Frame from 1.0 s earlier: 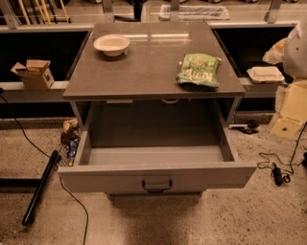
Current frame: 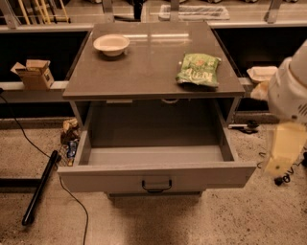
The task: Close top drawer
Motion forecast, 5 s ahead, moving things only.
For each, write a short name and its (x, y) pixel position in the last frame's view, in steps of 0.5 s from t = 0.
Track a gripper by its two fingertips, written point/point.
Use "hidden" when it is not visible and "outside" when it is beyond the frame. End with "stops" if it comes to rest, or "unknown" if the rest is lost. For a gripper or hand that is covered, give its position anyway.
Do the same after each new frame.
robot gripper: (252, 95)/(269, 173) (240, 136)/(250, 181) (227, 178)/(230, 189) (228, 183)/(230, 187) (227, 184)/(230, 189) (224, 195)/(227, 200) (218, 198)/(220, 203) (210, 195)/(212, 201) (203, 189)/(205, 194) stops

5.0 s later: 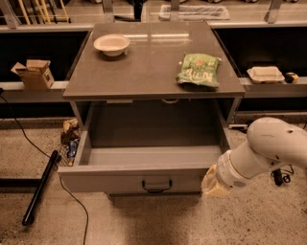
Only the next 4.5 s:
grey top drawer: (156, 146) (156, 145) (156, 141) (156, 138) (155, 134) (155, 133) (155, 130) (155, 125) (154, 121) (154, 118)
robot gripper: (202, 188)/(204, 192) (203, 183)/(208, 199) (203, 167)/(216, 216) (200, 167)/(210, 205) (198, 166)/(203, 193) (197, 162)/(199, 170) (197, 152)/(199, 156) (195, 142)/(198, 154) (195, 127)/(200, 163) (205, 121)/(210, 170)

